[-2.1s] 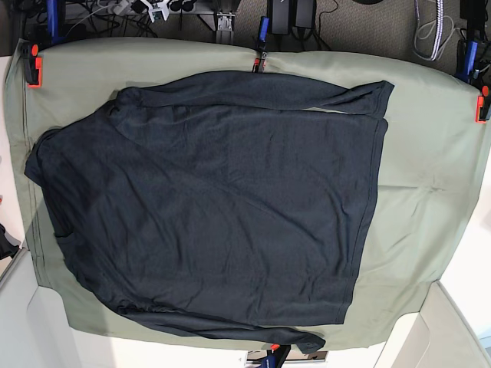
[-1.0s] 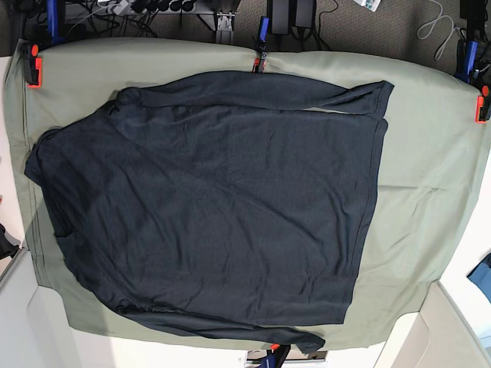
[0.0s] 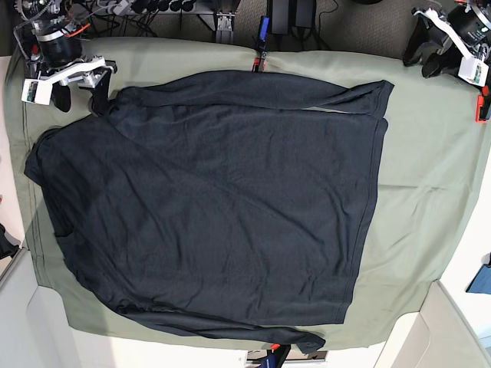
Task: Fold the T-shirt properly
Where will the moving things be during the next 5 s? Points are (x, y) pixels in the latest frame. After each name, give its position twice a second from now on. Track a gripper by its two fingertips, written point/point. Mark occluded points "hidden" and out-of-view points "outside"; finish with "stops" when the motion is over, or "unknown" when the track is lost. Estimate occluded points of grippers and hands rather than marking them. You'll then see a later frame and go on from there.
dark long-sleeved T-shirt: (214, 202) (214, 202) (214, 202) (214, 203) (215, 203) (214, 204) (213, 212) (211, 222) stops
robot's left gripper: (418, 76)/(399, 64) (425, 94)/(402, 81) (392, 103)/(371, 90) (382, 98)/(362, 84) (379, 95)/(367, 87) (384, 96)/(383, 96) (400, 119)/(398, 118) (385, 152)/(384, 152) (384, 142)/(370, 133) (390, 129)/(376, 118) (382, 132)/(365, 122)
robot's right gripper: (84, 116)/(55, 109) (78, 128)/(51, 118) (81, 125)/(54, 115) (124, 122)/(97, 114) (139, 118)/(118, 114) (123, 109)/(120, 109) (108, 132)/(106, 132) (110, 172)/(108, 172) (122, 169)/(101, 164) (90, 158)/(69, 152) (52, 133)/(34, 122)

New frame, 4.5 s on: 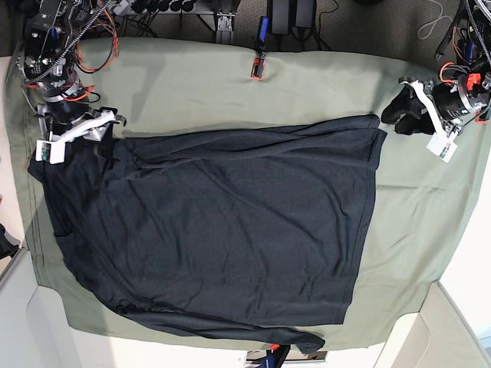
dark long-sleeved T-shirt: (210, 224) (210, 224) (210, 224) (210, 224) (210, 224) (210, 224) (210, 223) (209, 219) (209, 218) (210, 228) (210, 248)
robot's left gripper: (390, 129)/(376, 118) (382, 132)/(365, 122) (383, 139)/(368, 134) (374, 139)/(360, 134) (373, 138)/(359, 134) (364, 136)/(347, 130) (353, 132)/(351, 132) (362, 122)/(360, 121) (384, 149)/(382, 148) (366, 192)/(365, 191) (368, 214)/(367, 214)
robot's right gripper: (90, 158)/(69, 152) (52, 133)/(34, 122) (39, 126)/(22, 114) (47, 134)/(31, 122) (53, 145)/(37, 132) (54, 145)/(39, 132) (62, 145)/(61, 145) (52, 132)/(51, 131) (53, 149)/(52, 148) (59, 192)/(58, 191) (51, 206)/(50, 206)

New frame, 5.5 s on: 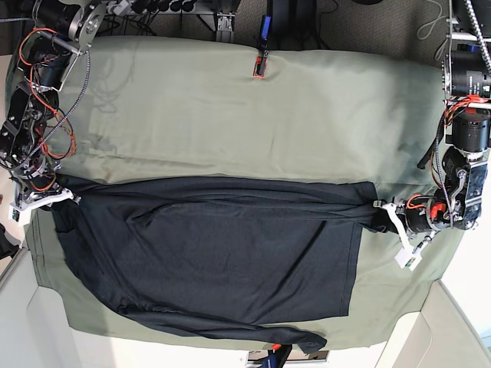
robot's left gripper: (371, 225)/(369, 224) (376, 232)/(359, 225) (395, 252)/(381, 253) (395, 197)/(382, 194) (361, 162)/(349, 160) (365, 177)/(352, 174) (366, 178)/(352, 175) (366, 178)/(352, 175) (356, 183)/(340, 180) (390, 201)/(374, 201) (387, 197)/(373, 199)
robot's right gripper: (50, 207)/(49, 207) (62, 211)/(50, 202) (53, 240)/(41, 232) (52, 189)/(41, 181) (52, 167)/(43, 156) (58, 184)/(49, 172) (57, 187)/(46, 172) (64, 205)/(53, 189) stops

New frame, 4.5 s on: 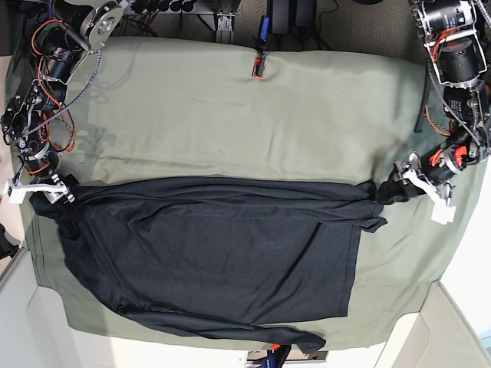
dark long-sleeved T-shirt: (209, 249) (209, 249) (209, 249) (210, 249) (212, 250) (218, 225) (226, 195) (228, 182) (228, 177) stops
robot's left gripper: (390, 201)/(374, 201) (387, 197)/(373, 199) (362, 199)/(346, 198) (349, 203)/(347, 203) (372, 212)/(371, 211) (396, 175)/(394, 174) (420, 135)/(419, 134) (410, 114)/(409, 113) (417, 118)/(404, 110) (424, 126)/(411, 117) (424, 139)/(411, 130)
robot's right gripper: (65, 203)/(53, 187) (66, 203)/(55, 187) (67, 204)/(56, 188) (73, 196)/(72, 195) (63, 192)/(62, 191) (61, 161)/(60, 160) (56, 123)/(55, 122) (58, 106)/(57, 105) (62, 108)/(52, 102) (49, 122)/(33, 116) (14, 160)/outside

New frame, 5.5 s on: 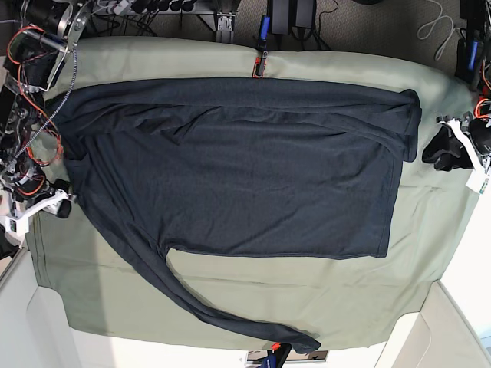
dark long-sleeved T-shirt: (228, 176) (228, 176) (228, 176) (229, 177) (231, 177) (229, 160) (224, 148) (219, 142) stops
robot's left gripper: (431, 166)/(418, 158) (422, 209)/(410, 204) (389, 236)/(376, 238) (368, 239)/(358, 240) (385, 264)/(383, 264) (404, 229)/(403, 228) (399, 184)/(397, 183) (395, 161)/(384, 151) (387, 155)/(376, 145) (398, 161)/(386, 152) (416, 186)/(403, 178)
robot's right gripper: (55, 216)/(39, 209) (93, 212)/(76, 207) (97, 211)/(79, 206) (97, 211)/(83, 207) (86, 219)/(84, 218) (79, 188)/(78, 188) (64, 159)/(63, 159) (79, 149)/(51, 148) (92, 213)/(64, 208) (132, 244)/(102, 244) (156, 231)/(144, 232)

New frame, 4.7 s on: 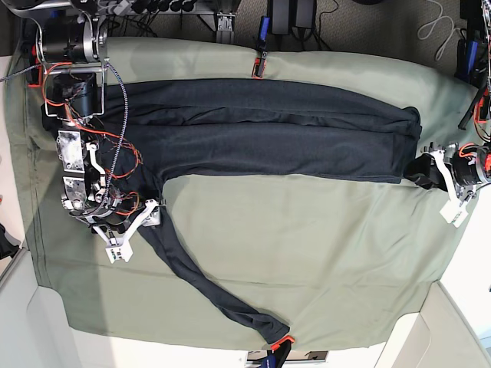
dark long-sleeved T-shirt: (219, 142) (222, 140) (225, 138) (227, 136) (227, 136) (228, 136) (231, 133) stops
robot's left gripper: (411, 180)/(399, 172) (414, 188)/(401, 180) (404, 206)/(392, 199) (318, 236)/(299, 223) (255, 236)/(234, 229) (218, 224)/(216, 224) (268, 208)/(267, 207) (328, 138)/(326, 136) (335, 206)/(317, 189) (327, 200)/(310, 191) (306, 185)/(305, 184)
robot's right gripper: (147, 231)/(118, 232) (155, 230)/(154, 230) (190, 176)/(189, 177) (184, 151)/(152, 164) (96, 155)/(67, 155) stops

